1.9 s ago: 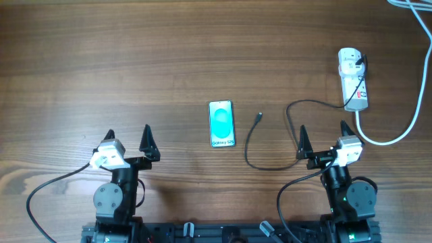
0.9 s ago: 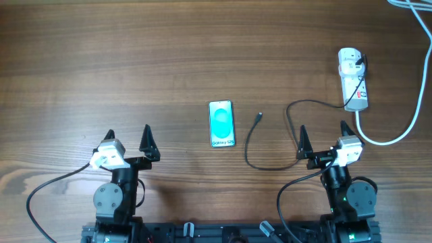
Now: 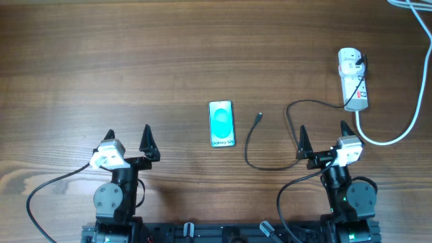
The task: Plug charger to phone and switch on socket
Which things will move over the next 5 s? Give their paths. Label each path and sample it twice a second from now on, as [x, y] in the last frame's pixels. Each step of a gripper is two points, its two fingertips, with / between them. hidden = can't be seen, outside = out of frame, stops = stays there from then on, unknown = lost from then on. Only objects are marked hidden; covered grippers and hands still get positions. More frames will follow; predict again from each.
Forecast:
robot's left gripper: [113, 131]/[147, 126] [113, 131]/[147, 126] [111, 118]/[148, 122] [104, 109]/[144, 111] [152, 99]/[184, 94] [172, 101]/[208, 94] [204, 113]/[237, 108] [210, 115]/[242, 112] [207, 119]/[238, 118] stops

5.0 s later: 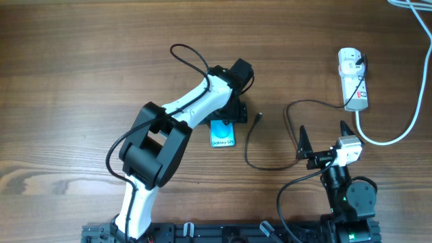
blue-screen Galaxy phone: [221, 124] [221, 124] [221, 124] [221, 124] [220, 124] [218, 125] [219, 126] [222, 122] [233, 100] [240, 81] [236, 77]
robot's left gripper: [207, 121]/[237, 121] [203, 120]/[233, 118] [205, 122]/[235, 120] [205, 122]/[234, 120] [205, 123]/[233, 120] [205, 124]/[232, 121] [207, 126]/[230, 124] [216, 127]/[239, 125] [238, 109]/[253, 96] [237, 87]/[242, 66] [234, 84]/[238, 62]

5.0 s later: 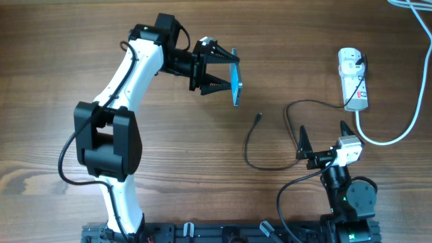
robot's right gripper: [302, 126]/[339, 121] [295, 129]/[325, 123] [298, 130]/[309, 123] [300, 105]/[330, 110] [292, 124]/[324, 131] [291, 126]/[322, 134] [290, 130]/[321, 139] [284, 125]/[314, 133] [286, 126]/[317, 132] [294, 126]/[329, 130] [242, 121]/[281, 109]

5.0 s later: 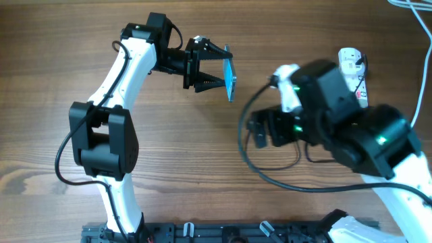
blue-screen Galaxy phone: [229, 73] hidden hidden hidden hidden [225, 73] [226, 72] [227, 72] [227, 70] [228, 70] [219, 76]
robot's left gripper: [227, 81]/[230, 58] [227, 81]/[230, 58] [227, 83]/[230, 59] [227, 84]/[230, 59] [227, 86]/[230, 57] [227, 86]/[230, 54] [228, 78]/[229, 62] [228, 77]/[229, 63] [227, 70]/[227, 69] [226, 70]/[226, 70] [218, 76]/[218, 76]
robot's right gripper: [247, 123]/[285, 111] [220, 93]/[254, 88] [217, 83]/[239, 82] [227, 79]/[235, 79] [231, 79]/[232, 79] [235, 73]/[236, 74] [233, 74]/[233, 75] [232, 75]/[232, 76] [230, 63]/[233, 86] [295, 64]/[326, 93] [278, 94]/[310, 115]

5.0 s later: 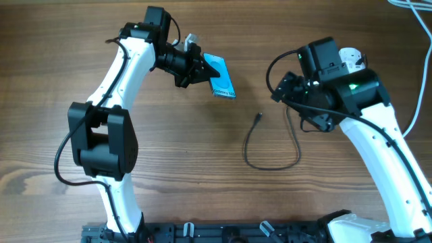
blue-screen Galaxy phone: [219, 76] [219, 71] [204, 66] [200, 65] [200, 65] [200, 67] [200, 66] [197, 66] stops
robot's left gripper: [218, 76]/[218, 76] [220, 74]/[220, 74] [200, 66]/[200, 66] [199, 66]/[200, 66] [199, 67]/[200, 66] [199, 67]/[199, 67] [199, 68]/[199, 67] [196, 66]/[196, 66] stops
robot's right gripper: [278, 94]/[310, 115] [268, 102]/[301, 117] [263, 107]/[294, 119] [252, 74]/[281, 87] [251, 72]/[281, 85] [251, 72]/[281, 85] [247, 75]/[274, 91] [253, 110]/[274, 120] [251, 124]/[265, 131] [251, 121]/[261, 126] [252, 123]/[261, 127]

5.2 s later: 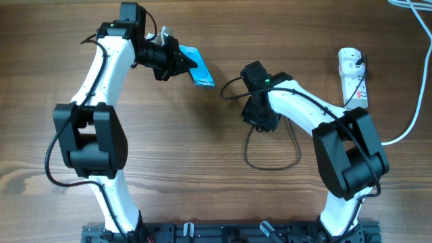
blue-screen Galaxy phone: [196, 65] [196, 66] [196, 66] [198, 60] [221, 49] [235, 47] [235, 50] [238, 52] [234, 56] stops
black charger cable: [292, 130] [292, 130] [292, 130] [292, 131] [290, 136] [289, 135] [290, 130] [287, 125] stops
robot's left gripper: [196, 67]/[196, 67] [196, 67]/[196, 67] [196, 67]/[196, 67] [196, 67]/[196, 67] [214, 40]/[214, 40] [243, 46]/[244, 46] [233, 51]/[233, 51] [237, 53]/[237, 53] [232, 58]/[232, 58] stops
robot's right gripper: [253, 123]/[260, 127] [253, 123]/[260, 126] [255, 125]/[257, 126] [256, 126]/[256, 126] [247, 133]/[247, 133] [251, 140]/[252, 140] [242, 128]/[243, 128] [235, 120]/[235, 120] [234, 115]/[234, 115] stops

